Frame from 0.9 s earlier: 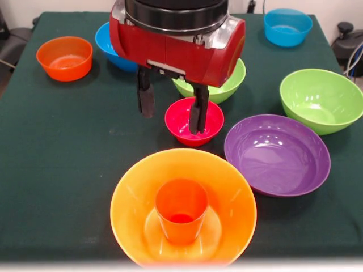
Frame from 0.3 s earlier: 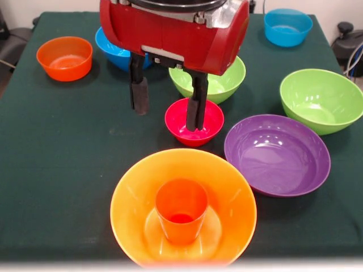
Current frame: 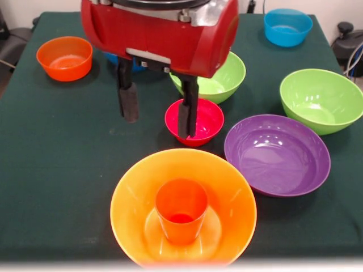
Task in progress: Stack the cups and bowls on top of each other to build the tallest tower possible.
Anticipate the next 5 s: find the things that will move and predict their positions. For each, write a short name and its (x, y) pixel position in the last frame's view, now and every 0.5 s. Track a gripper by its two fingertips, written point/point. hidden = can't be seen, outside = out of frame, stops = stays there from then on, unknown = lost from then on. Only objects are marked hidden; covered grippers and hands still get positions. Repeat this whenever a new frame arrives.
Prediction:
robot gripper: (131, 121)/(186, 137) (143, 132)/(194, 147) (186, 105)/(231, 119) (187, 68)/(229, 83) (177, 45)/(215, 59) (168, 38)/(202, 52) (165, 42)/(197, 57) (177, 49)/(209, 63) (189, 51)/(222, 64) (194, 57)/(227, 70) (198, 68)/(230, 81)

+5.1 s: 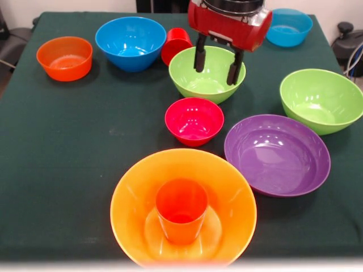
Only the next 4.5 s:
robot gripper: (199, 71)/(231, 84) (218, 78)/(251, 90) (210, 84)/(243, 96) (182, 93)/(212, 106) (187, 101)/(216, 114) (199, 109)/(230, 122) (201, 116)/(232, 129) (200, 123)/(231, 135) (203, 123)/(233, 136) (209, 115)/(240, 128)

